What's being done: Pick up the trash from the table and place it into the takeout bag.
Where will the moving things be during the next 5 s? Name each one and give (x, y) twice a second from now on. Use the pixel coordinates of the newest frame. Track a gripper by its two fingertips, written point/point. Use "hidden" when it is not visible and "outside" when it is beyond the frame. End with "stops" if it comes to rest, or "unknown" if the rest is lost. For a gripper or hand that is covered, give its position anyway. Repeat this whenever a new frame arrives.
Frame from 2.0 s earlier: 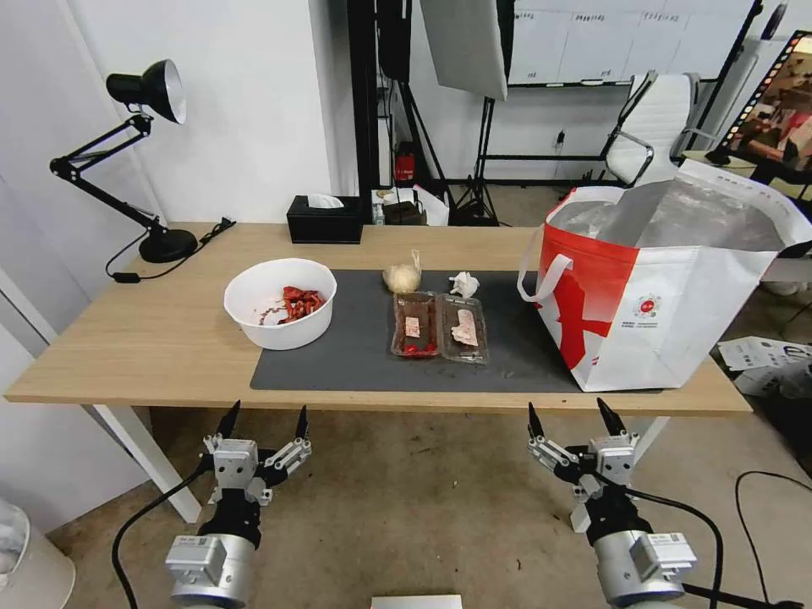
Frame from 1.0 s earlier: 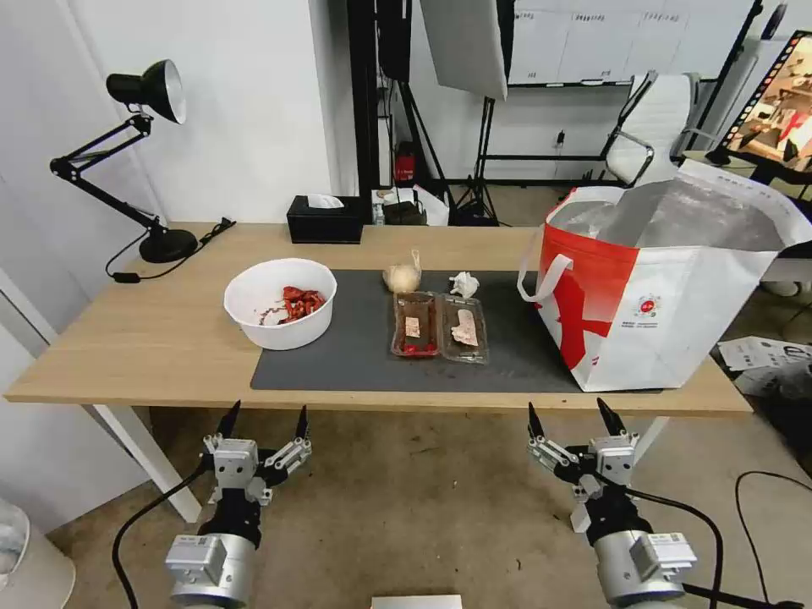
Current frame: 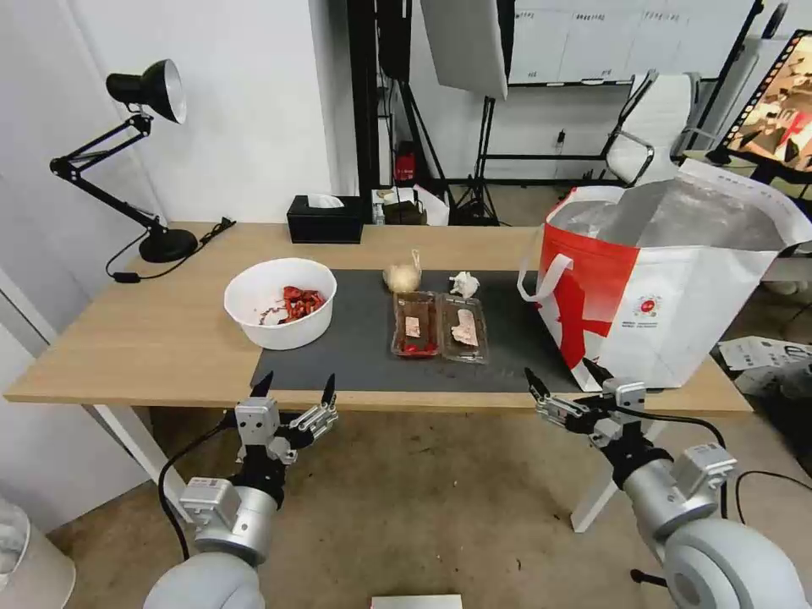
clear plastic clamshell container: (439, 327) (439, 327) (439, 327) (439, 327) (439, 327) (438, 324) (429, 316) (423, 318) (417, 321) stops
robot's left gripper: (269, 376)/(333, 377) (270, 375)/(334, 377) (245, 375)/(310, 376) (233, 386)/(298, 386) (232, 387)/(297, 386) (231, 387)/(297, 387) (229, 388)/(294, 387) (222, 390)/(288, 387) (218, 384)/(286, 382) (244, 373)/(307, 372) (293, 350)/(341, 344)
robot's right gripper: (586, 362)/(528, 370) (556, 367)/(507, 361) (472, 361)/(443, 328) (443, 364)/(414, 328) (452, 364)/(426, 327) (464, 353)/(439, 317) (465, 308)/(433, 281) (422, 333)/(386, 307) (437, 265)/(401, 261) (423, 269)/(412, 277) (418, 298)/(417, 298)

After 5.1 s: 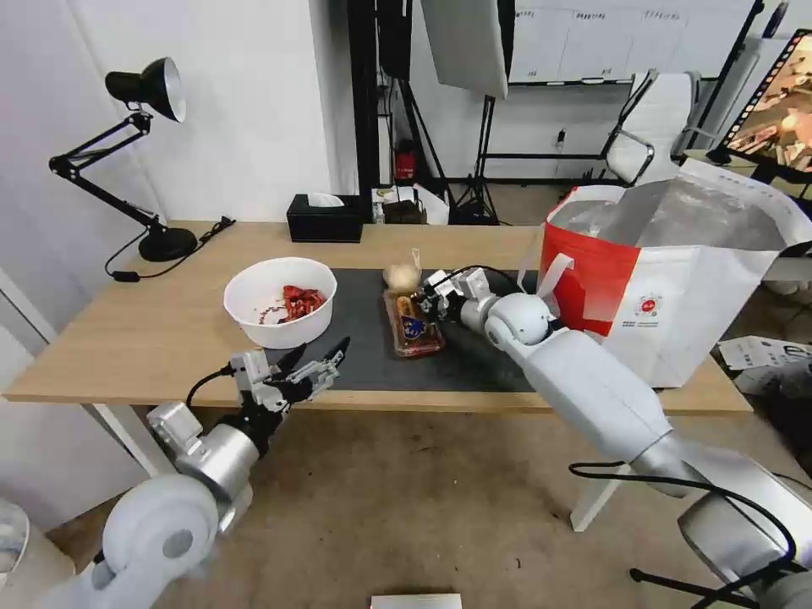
clear plastic clamshell container: (414, 322) (413, 322) (414, 320) (414, 320) (412, 321) (408, 311) (385, 255) (476, 170) (657, 98) (661, 189) (655, 203)
robot's left gripper: (300, 347)/(345, 340) (343, 341)/(380, 328) (368, 337)/(401, 317) (382, 339)/(415, 317) (390, 332)/(411, 316) (394, 319)/(397, 317) (374, 259)/(374, 259) (415, 147)/(415, 147) (638, 111)/(638, 112) (634, 197)/(634, 197) (628, 188)/(641, 196)
robot's right gripper: (415, 300)/(415, 300) (417, 303)/(416, 303) (421, 304)/(420, 304) (423, 304)/(423, 305) (422, 303)/(422, 303) (415, 296)/(415, 296) (486, 260)/(466, 259) (547, 334)/(494, 347) (574, 377)/(513, 391) (579, 383)/(517, 398) (576, 385)/(515, 400)

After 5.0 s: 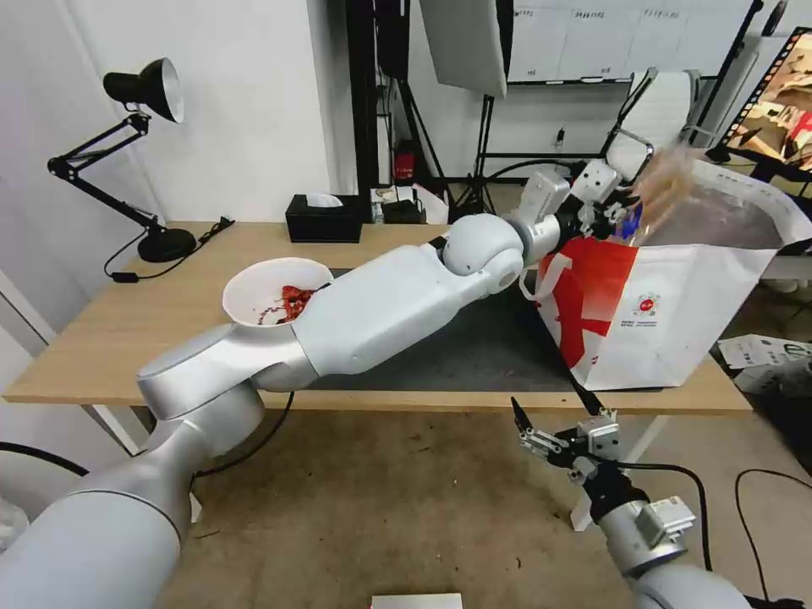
robot's left gripper: (628, 188)/(641, 196) (539, 189)/(583, 212) (326, 300)/(381, 323) (264, 378)/(324, 390) (264, 406)/(322, 416) (267, 408)/(325, 420) (273, 408)/(330, 420) (263, 405)/(322, 414) (251, 403)/(309, 410) (238, 414)/(299, 420) (238, 414)/(299, 420)
robot's right gripper: (576, 385)/(515, 400) (606, 381)/(540, 394) (612, 386)/(544, 397) (610, 408)/(545, 419) (590, 428)/(529, 441) (588, 431)/(528, 444) (576, 409)/(516, 424) (498, 336)/(451, 364) (462, 266)/(416, 275) (479, 260)/(436, 261) (482, 276)/(440, 277)

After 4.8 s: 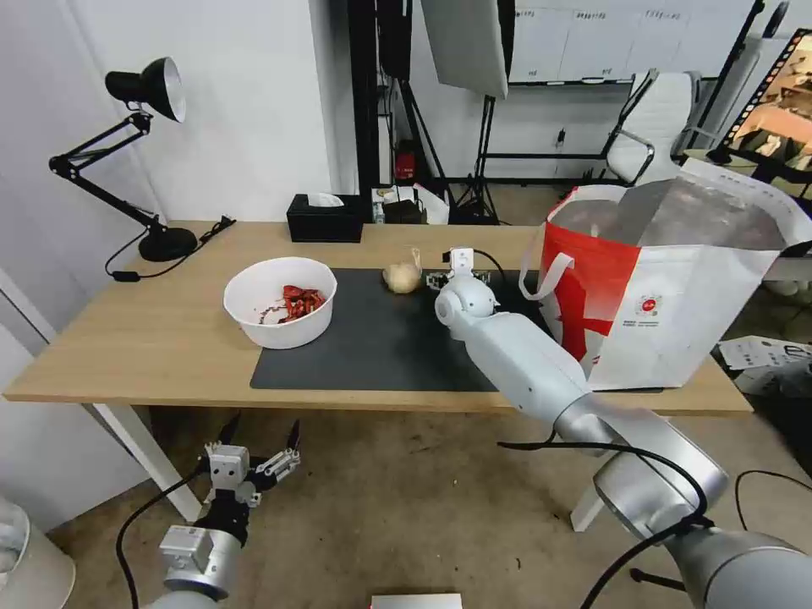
crumpled white tissue: hidden hidden hidden (463, 270) (465, 250) (495, 191) (601, 165) hidden hidden hidden hidden
robot's left gripper: (237, 417)/(298, 422) (243, 412)/(303, 418) (244, 413)/(304, 419) (248, 412)/(308, 419) (244, 409)/(304, 415) (245, 404)/(306, 409) (248, 402)/(310, 407) (247, 400)/(309, 405) (241, 392)/(307, 397) (242, 405)/(308, 411) (248, 416)/(312, 424)
robot's right gripper: (480, 273)/(438, 274) (485, 279)/(443, 279) (475, 281)/(449, 281) (463, 276)/(460, 276) (465, 251)/(465, 251) (495, 183)/(495, 183) (615, 183)/(615, 183) (652, 178)/(621, 175) (579, 207)/(520, 208) (578, 361)/(520, 376) (573, 421)/(517, 430)

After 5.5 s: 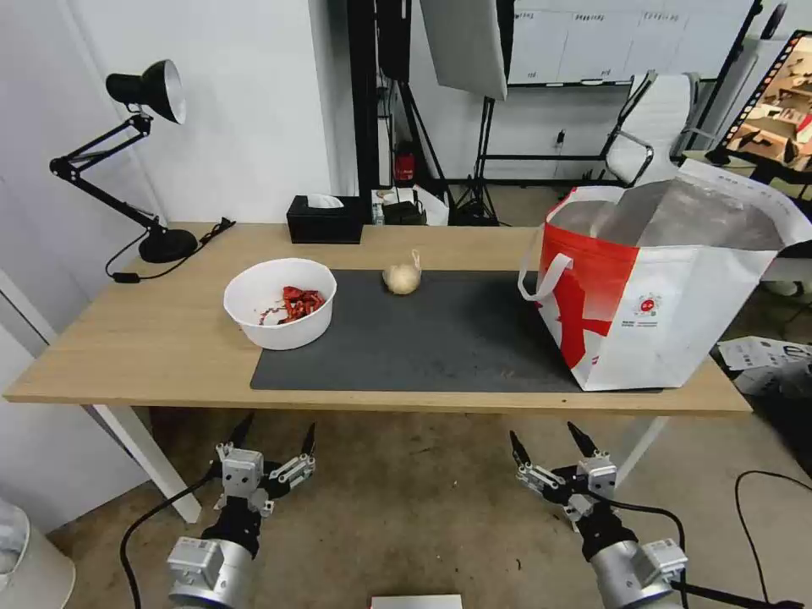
beige onion-shaped food scrap: (402, 277) (402, 277) (402, 277) (403, 277) (404, 277) (405, 277) (432, 265) (504, 231) (553, 206) hidden hidden
robot's left gripper: (250, 416)/(313, 425) (248, 416)/(311, 425) (240, 423)/(302, 429) (235, 424)/(297, 429) (225, 422)/(289, 425) (218, 422)/(284, 424) (215, 418)/(283, 420) (223, 419)/(292, 422) (233, 424)/(301, 427) (241, 425)/(311, 432) (234, 421)/(304, 428)
robot's right gripper: (569, 425)/(513, 434) (501, 331)/(455, 352) (436, 259)/(394, 265) (418, 255)/(379, 263) (419, 261)/(381, 271) (413, 271)/(391, 276) (427, 253)/(423, 254) (496, 249)/(492, 250) (627, 173)/(622, 173) (654, 186)/(635, 188) (674, 186)/(614, 192)

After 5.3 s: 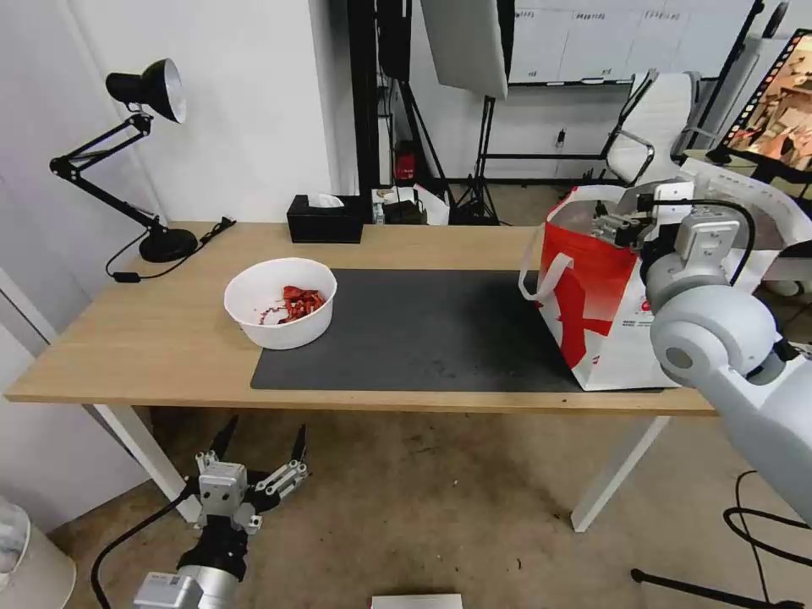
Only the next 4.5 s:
robot's left gripper: (233, 420)/(304, 427) (234, 423)/(305, 429) (229, 419)/(302, 424) (227, 412)/(299, 417) (236, 413)/(306, 420) (239, 413)/(307, 419) (183, 321)/(244, 314) (192, 287)/(240, 277) (210, 298)/(256, 290) (222, 302)/(251, 295)
robot's right gripper: (674, 196)/(600, 202) (655, 219)/(591, 204) (616, 169)/(550, 172) (601, 340)/(536, 356) (584, 406)/(524, 410) stops

